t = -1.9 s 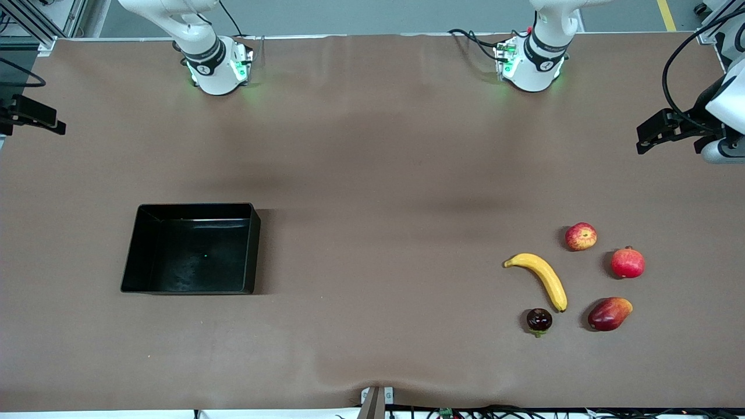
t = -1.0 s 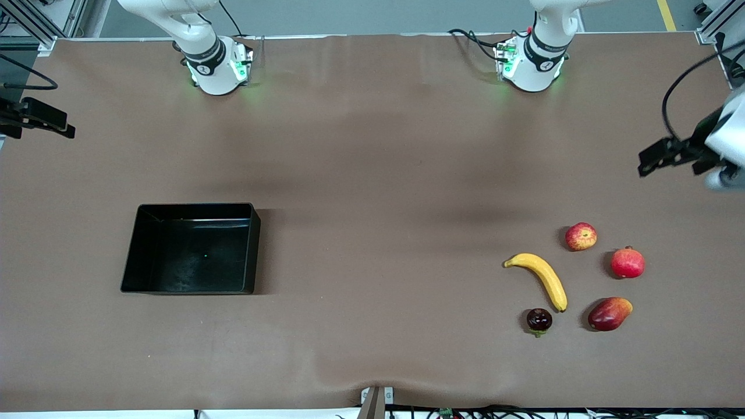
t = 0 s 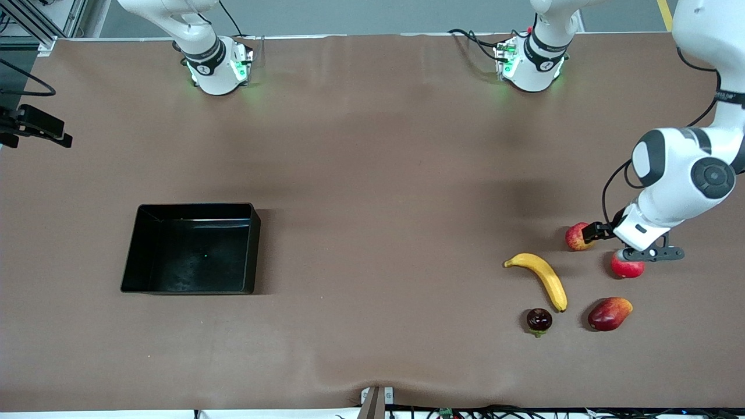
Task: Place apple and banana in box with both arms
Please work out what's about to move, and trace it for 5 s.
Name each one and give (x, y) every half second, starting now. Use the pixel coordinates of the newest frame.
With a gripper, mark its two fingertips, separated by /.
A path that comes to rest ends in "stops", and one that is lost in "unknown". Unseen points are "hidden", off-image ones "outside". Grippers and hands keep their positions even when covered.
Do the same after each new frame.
black box: (191, 249) (191, 249) (191, 249) (191, 249) (191, 249) (191, 249) (191, 249) (191, 249) (197, 246) (222, 255) (292, 247)
red-yellow apple: (581, 236) (581, 236) (581, 236) (587, 238) (592, 239) (587, 236) (583, 235) (570, 235) (566, 234) (555, 232) (530, 227)
robot's left gripper: (587, 241)/(621, 240) (574, 239)/(605, 239) (568, 237)/(595, 236) (574, 241)/(599, 240) (580, 240)/(607, 238) (571, 238)/(598, 232) (571, 239)/(599, 234) (557, 237)/(586, 233) (554, 236)/(582, 233) (540, 235)/(568, 231) (517, 230)/(545, 223)
robot's right gripper: (20, 143)/(69, 143) (37, 173)/(84, 173) (56, 212)/(100, 212) (78, 247)/(116, 245) (109, 259)/(143, 255) (114, 261)/(147, 257) (125, 260)/(151, 257) (133, 259)/(144, 258) (139, 262)/(141, 262) (161, 267)/(163, 267) (234, 253)/(235, 253)

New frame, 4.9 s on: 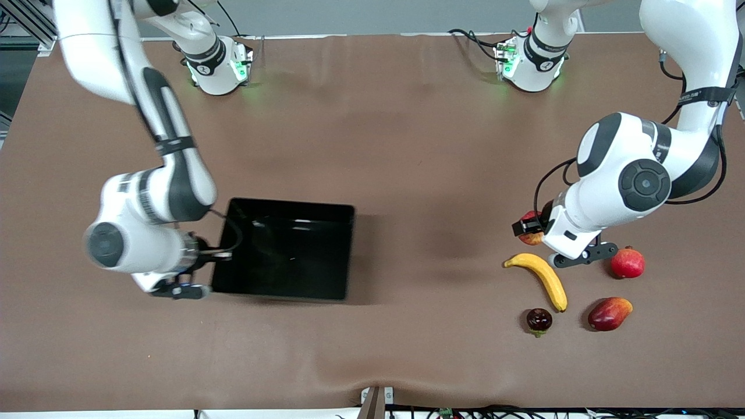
black box: (285, 249) (351, 227) (388, 224) (404, 222) stops
red-yellow apple: (532, 228) (510, 215) (469, 204) (446, 205) (436, 212) stops
robot's left gripper: (519, 231)/(547, 224) (496, 220)/(523, 210) (456, 207)/(482, 196) (435, 210)/(459, 198) (425, 219)/(447, 207) (426, 221)/(447, 209) (426, 225)/(446, 213) (427, 229)/(453, 214) (469, 234)/(501, 215) (534, 253)/(565, 237) (538, 268)/(561, 251)
robot's right gripper: (225, 255)/(227, 255) (293, 234)/(294, 234) (331, 227)/(332, 228) (348, 225)/(350, 225) (351, 227)/(353, 227) (339, 234)/(361, 236) (306, 236)/(340, 238) (210, 196)/(251, 200) (102, 177)/(149, 178) (30, 177)/(79, 176) (48, 165)/(93, 164)

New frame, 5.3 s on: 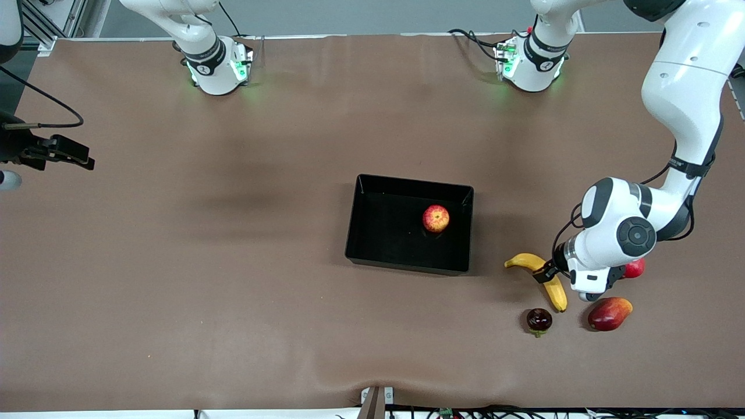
yellow banana: (542, 276) (546, 273) (541, 265) (506, 244) (448, 225) (412, 212) (396, 216) (390, 218) stops
robot's left gripper: (537, 274)/(557, 256) (541, 271)/(551, 263) (535, 261)/(546, 253) (502, 240)/(515, 233) (443, 221)/(455, 212) (407, 208)/(419, 199) (392, 212)/(403, 204) (386, 212)/(398, 207) (383, 214)/(396, 210) (380, 220)/(404, 215) (414, 255)/(447, 245)

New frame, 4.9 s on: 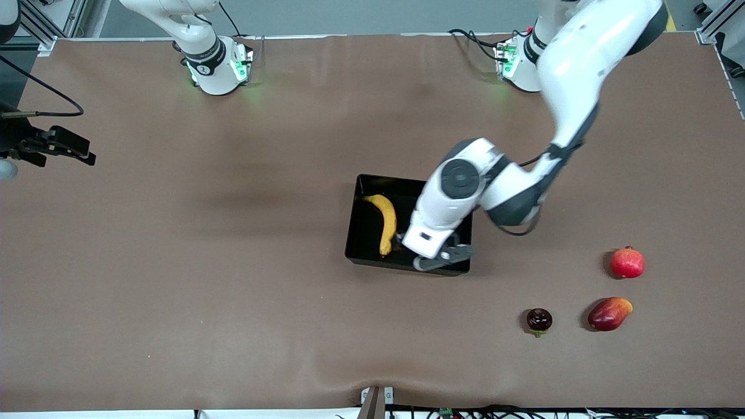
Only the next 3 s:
robot's left gripper: (401, 247)/(433, 239) (455, 257)/(490, 244) (558, 243)/(595, 225) (624, 202)/(670, 191) (665, 145)/(718, 140) (651, 120)/(702, 115) (651, 117)/(703, 111)

